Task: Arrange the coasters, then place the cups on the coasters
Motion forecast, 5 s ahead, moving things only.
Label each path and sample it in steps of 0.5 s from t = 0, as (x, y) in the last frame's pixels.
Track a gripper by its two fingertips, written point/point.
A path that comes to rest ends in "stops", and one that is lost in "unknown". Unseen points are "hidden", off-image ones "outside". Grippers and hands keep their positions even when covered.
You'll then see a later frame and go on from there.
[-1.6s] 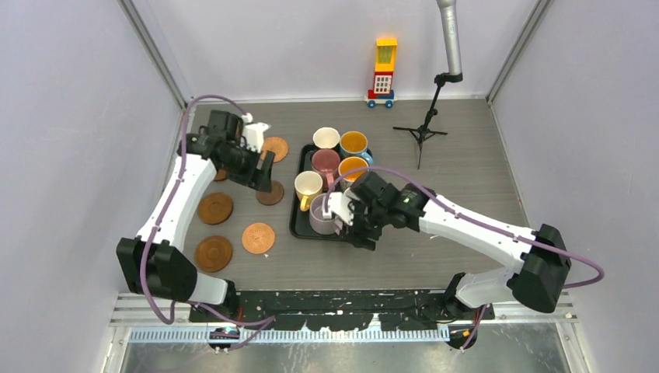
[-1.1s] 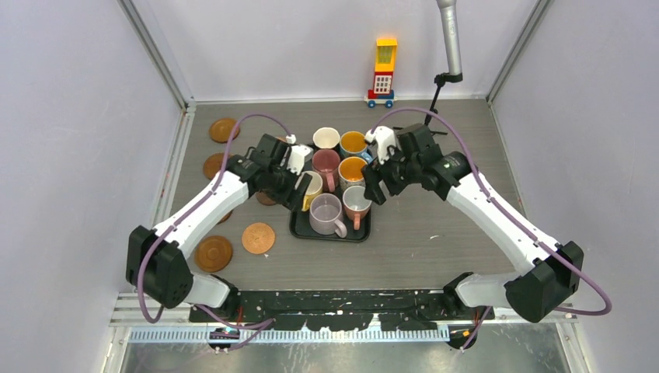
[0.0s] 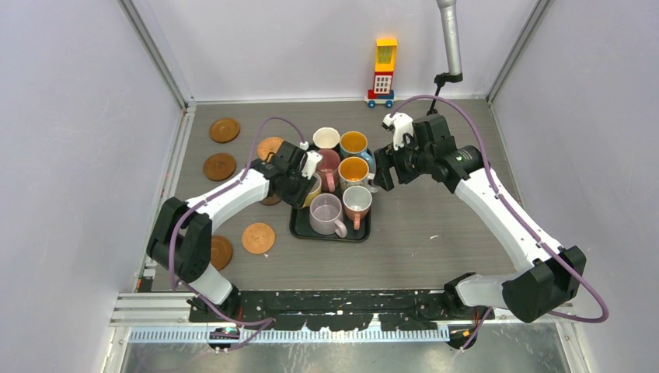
yellow mug: (308, 189) (307, 188) (304, 186) (292, 169) (276, 143) (273, 129) (271, 132) (270, 135) stops
robot's left gripper: (293, 198)/(302, 204) (296, 202)/(299, 204) (292, 200)/(295, 202) (282, 193)/(286, 195) (260, 156)/(264, 157) (265, 145)/(268, 146) (262, 146)/(266, 147) (261, 149)/(265, 150) (261, 150)/(265, 151) (260, 151)/(266, 153) (246, 139)/(267, 144)
robot's right gripper: (375, 181)/(395, 169) (375, 181)/(395, 169) (375, 182)/(396, 170) (375, 182)/(395, 170) (377, 178)/(398, 167) (388, 173)/(410, 165) stops

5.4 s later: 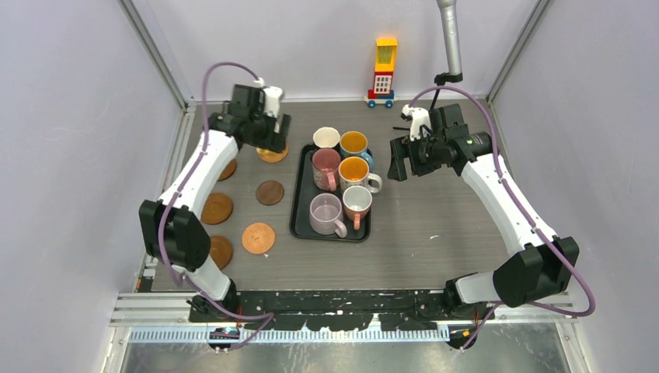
pink patterned mug: (325, 169) (325, 169) (325, 170) (323, 170) (322, 171) (322, 171) (320, 168) (312, 167) (295, 138) (235, 97) (215, 95)
robot's left gripper: (263, 140)/(286, 147) (308, 178)/(333, 187) (312, 175)/(335, 182) (306, 175)/(322, 181) (299, 177)/(310, 182) (304, 177)/(312, 182) (305, 178)/(309, 181) (298, 171)/(302, 174) (283, 148)/(288, 151) (223, 102)/(228, 103) (204, 105)/(209, 106)

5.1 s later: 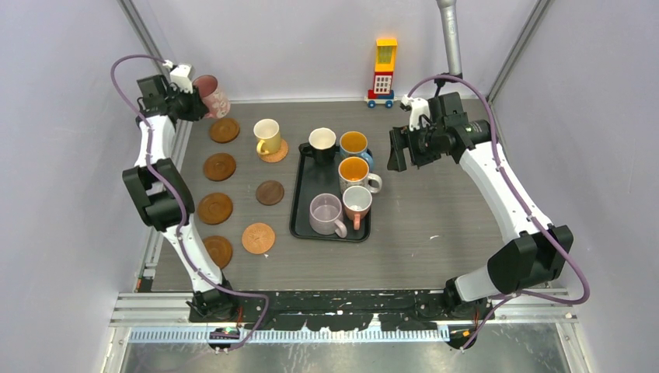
pink patterned mug: (211, 97) (216, 107) (218, 114) (218, 117) (217, 117) (217, 117) (217, 117) hidden (217, 117) stops
robot's left gripper: (204, 107)/(209, 108) (207, 115)/(211, 116) (208, 121)/(212, 123) (209, 123)/(213, 124) (209, 124)/(213, 126) (204, 121)/(217, 127) (183, 109)/(209, 115) (220, 116)/(247, 128) (286, 210)/(308, 231) (294, 212)/(319, 228) (268, 187)/(296, 194)

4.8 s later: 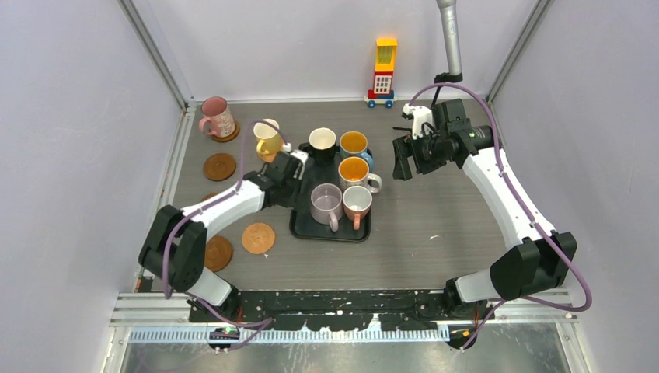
lilac mug: (326, 205) (326, 205) (326, 204) (323, 201) (320, 196) (319, 191) (317, 188) (309, 182) (273, 177) (224, 163) (217, 154)
robot's left gripper: (276, 195)/(303, 205) (290, 194)/(316, 207) (308, 218)/(335, 229) (307, 211)/(336, 219) (297, 202)/(318, 210) (302, 199)/(314, 205) (304, 199)/(308, 201) (297, 193)/(300, 196) (263, 184)/(266, 186) (212, 173)/(215, 175) (203, 162)/(206, 164)

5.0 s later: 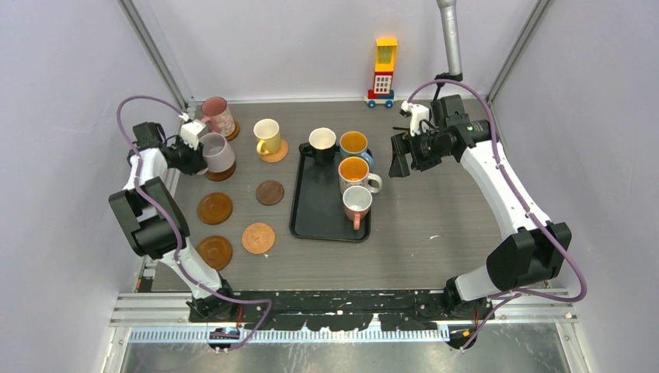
robot's left gripper: (203, 162)/(206, 164) (204, 165)/(207, 167) (200, 165)/(203, 167) (200, 165)/(203, 168) (201, 167)/(204, 169) (197, 165)/(205, 171) (176, 140)/(198, 153) (245, 123)/(263, 144) (294, 135)/(302, 154) (303, 148)/(307, 161) (309, 151)/(310, 154)

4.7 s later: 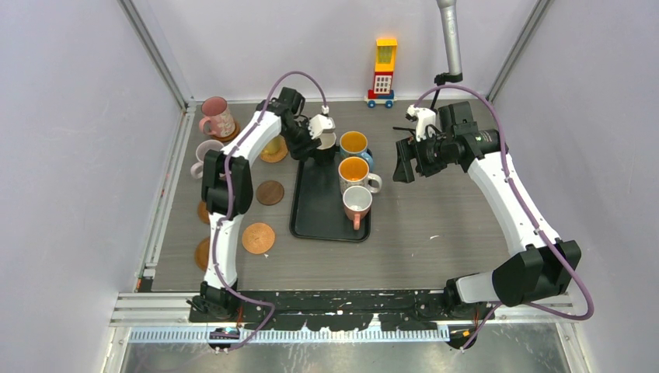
black mug with cream interior: (321, 145) (322, 149) (302, 137) (271, 170) (266, 181) stops
robot's left gripper: (305, 149)/(308, 159) (309, 152)/(310, 156) (288, 147)/(289, 150) (256, 182)/(258, 185) (251, 192)/(253, 195) (251, 192)/(254, 195) (248, 189)/(257, 198) (230, 187)/(246, 204) (227, 223)/(235, 236) (234, 229)/(239, 241) (242, 229)/(247, 241)

